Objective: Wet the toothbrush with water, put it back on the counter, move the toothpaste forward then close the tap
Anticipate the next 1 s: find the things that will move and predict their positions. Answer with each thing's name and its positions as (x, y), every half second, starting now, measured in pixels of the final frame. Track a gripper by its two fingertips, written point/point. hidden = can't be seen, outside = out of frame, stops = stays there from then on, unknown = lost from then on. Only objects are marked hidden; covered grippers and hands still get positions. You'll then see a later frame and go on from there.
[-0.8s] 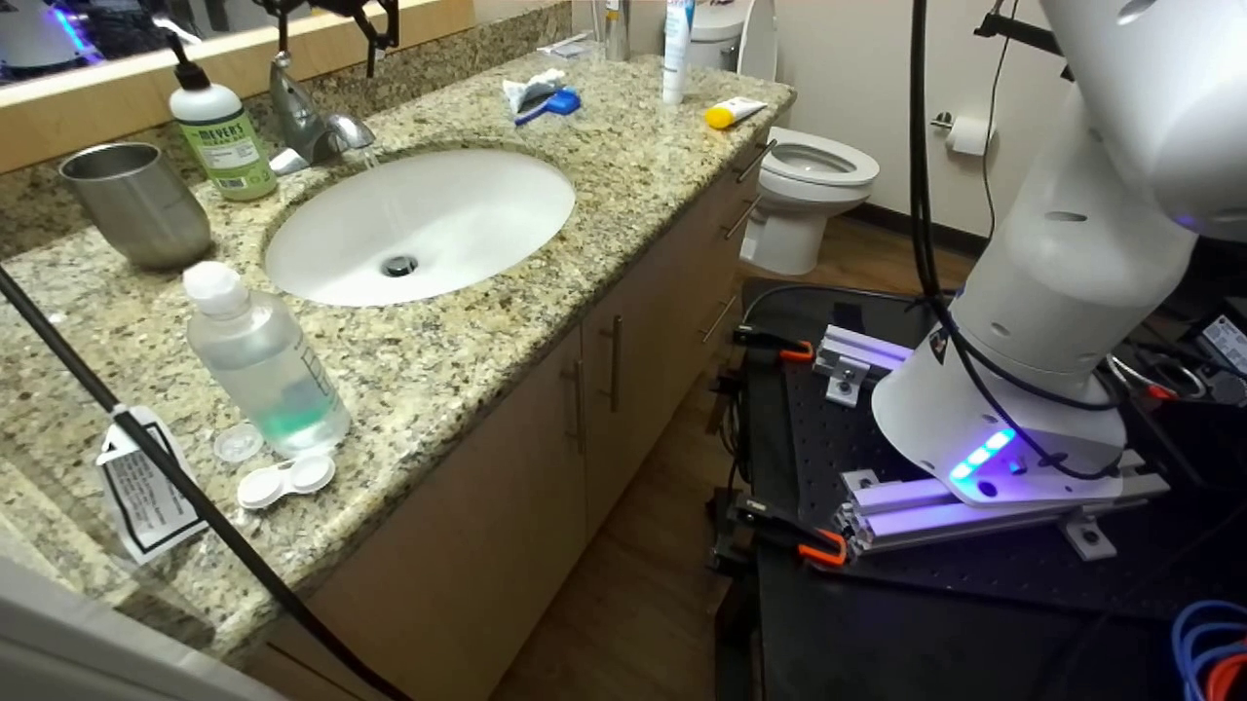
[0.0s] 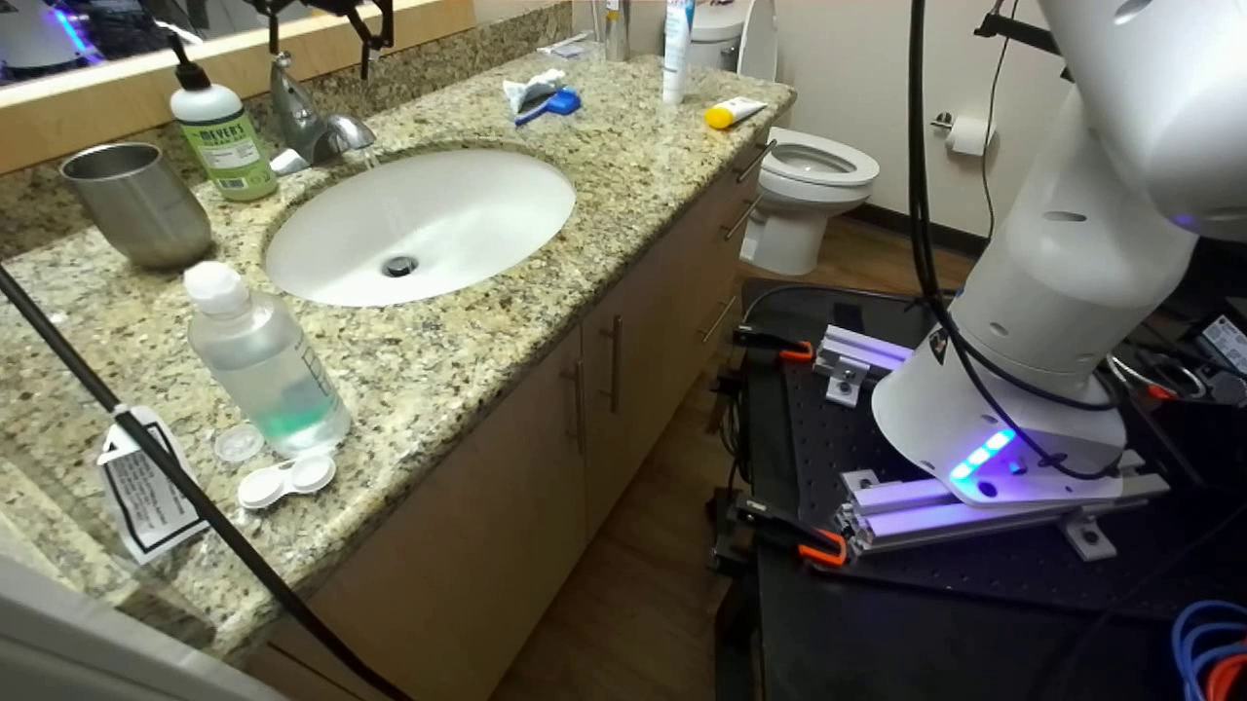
gripper: (362, 78)/(281, 56) (366, 77)/(287, 58) (397, 87)/(325, 81)

